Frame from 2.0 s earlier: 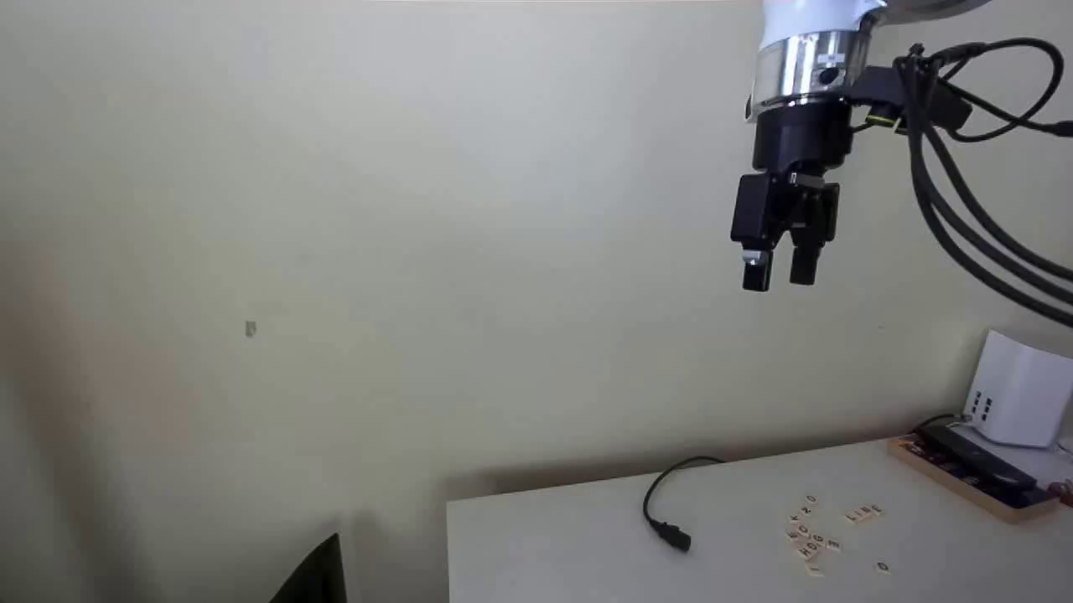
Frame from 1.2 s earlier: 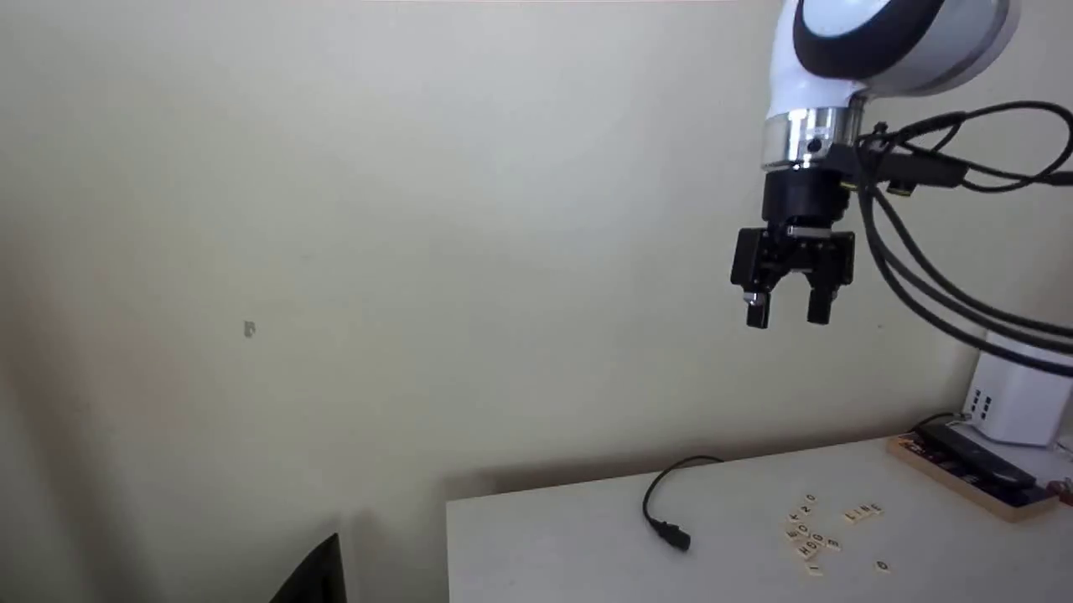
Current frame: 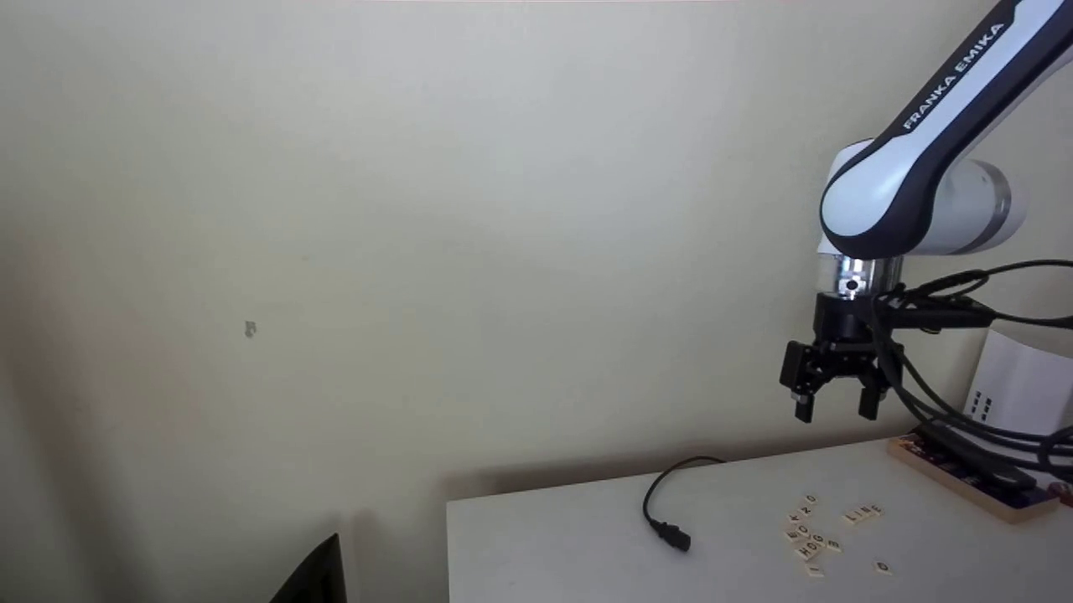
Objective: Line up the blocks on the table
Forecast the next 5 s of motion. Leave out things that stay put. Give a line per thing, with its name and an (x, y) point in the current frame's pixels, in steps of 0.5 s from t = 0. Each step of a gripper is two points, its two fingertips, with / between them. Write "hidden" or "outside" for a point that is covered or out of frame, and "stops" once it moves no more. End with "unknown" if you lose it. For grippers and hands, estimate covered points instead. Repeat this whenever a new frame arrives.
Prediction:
gripper: (866, 416)/(806, 419) (910, 425)/(846, 424) (911, 427)/(846, 427) (917, 459)/(850, 459) (897, 466)/(834, 466) (894, 479)/(832, 479) (903, 494)/(848, 493) (871, 503)/(850, 502) (853, 511)/(852, 511) stops

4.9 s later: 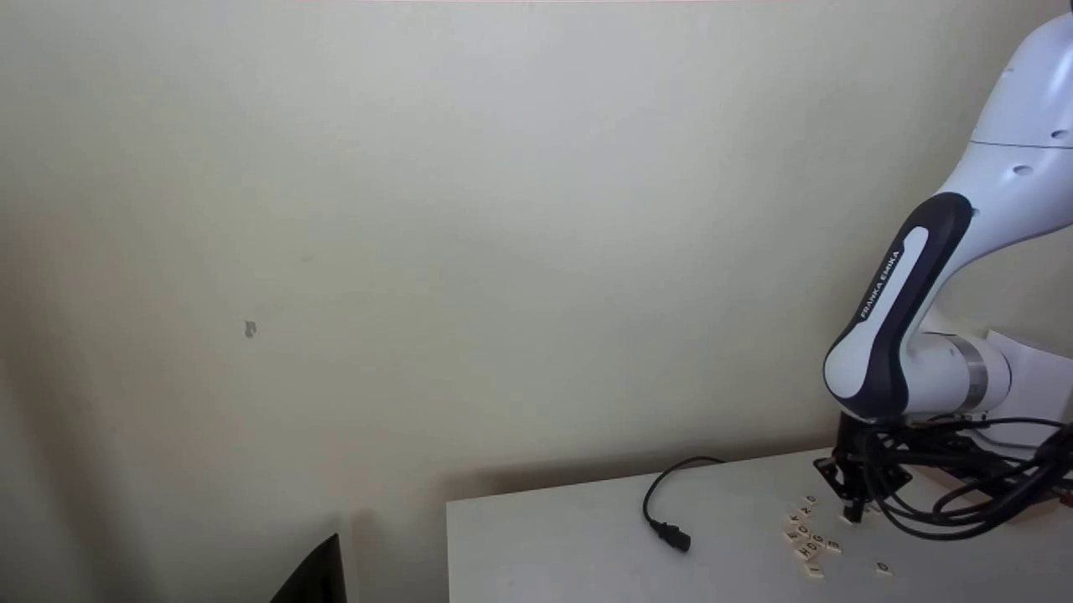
cream letter tile: (847, 519) (839, 521) (832, 529) (833, 536) stops
gripper: (854, 518)/(853, 518) (845, 519)/(844, 519) (839, 528)/(839, 528) (838, 537)/(838, 537) (837, 528)/(836, 528) (821, 502)/(821, 502) (811, 493)/(811, 493) (807, 501)/(806, 501) (809, 511)/(809, 511) (814, 514)/(813, 514) (822, 515)/(822, 515)

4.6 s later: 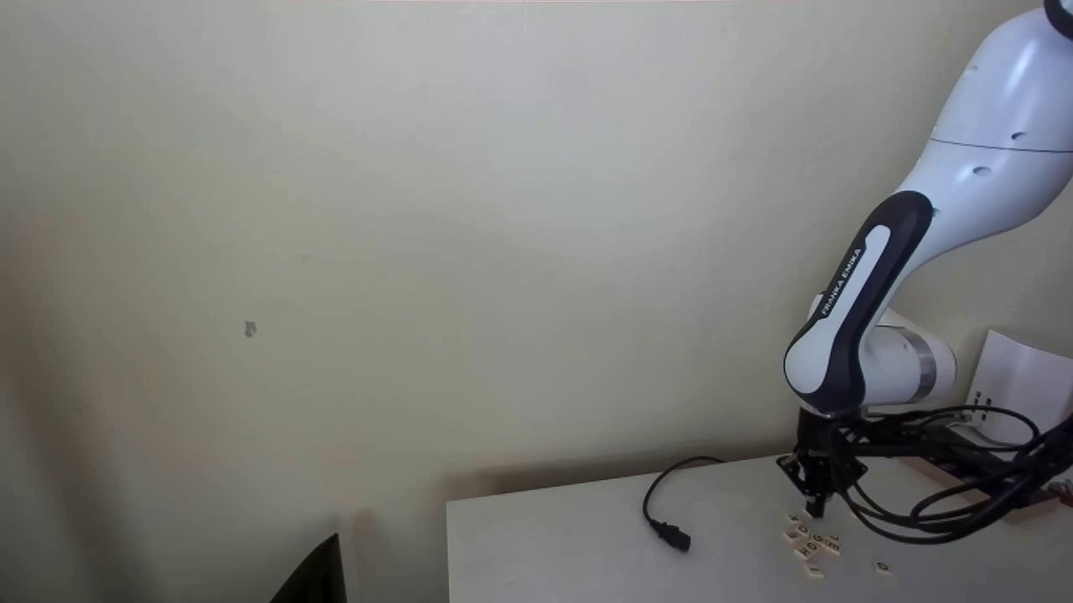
gripper: (816, 514)/(815, 514) (824, 516)/(823, 515) (831, 517)/(831, 517) (838, 519)/(837, 519) (845, 519)/(844, 519) stops

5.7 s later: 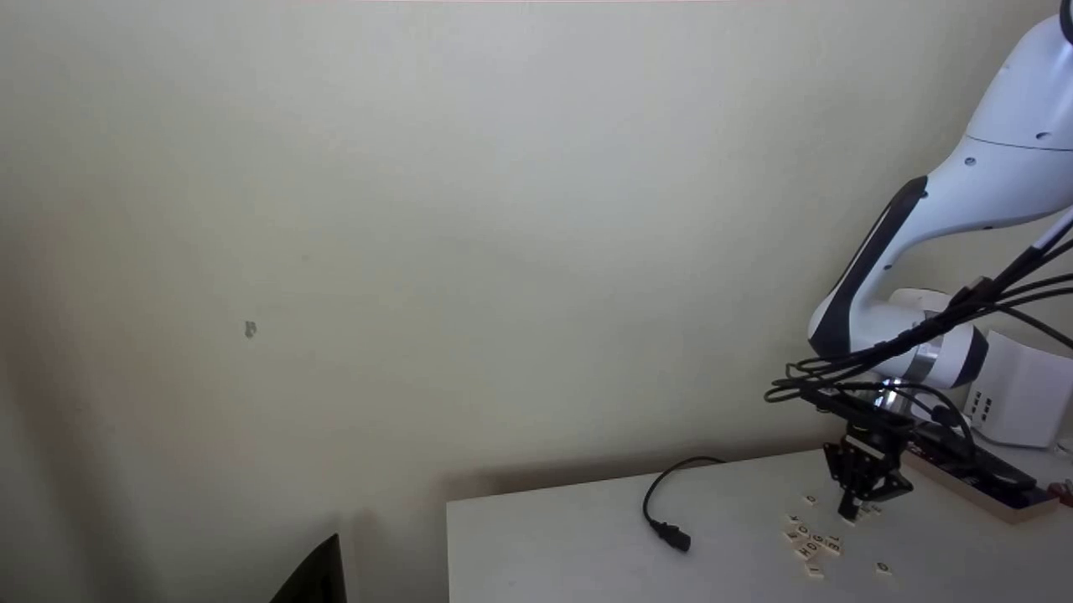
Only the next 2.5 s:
gripper: (850, 517)/(850, 516) (847, 506)/(847, 505) (857, 489)/(857, 489) (884, 484)/(883, 484) (916, 477)/(890, 473) (939, 463)/(881, 458)

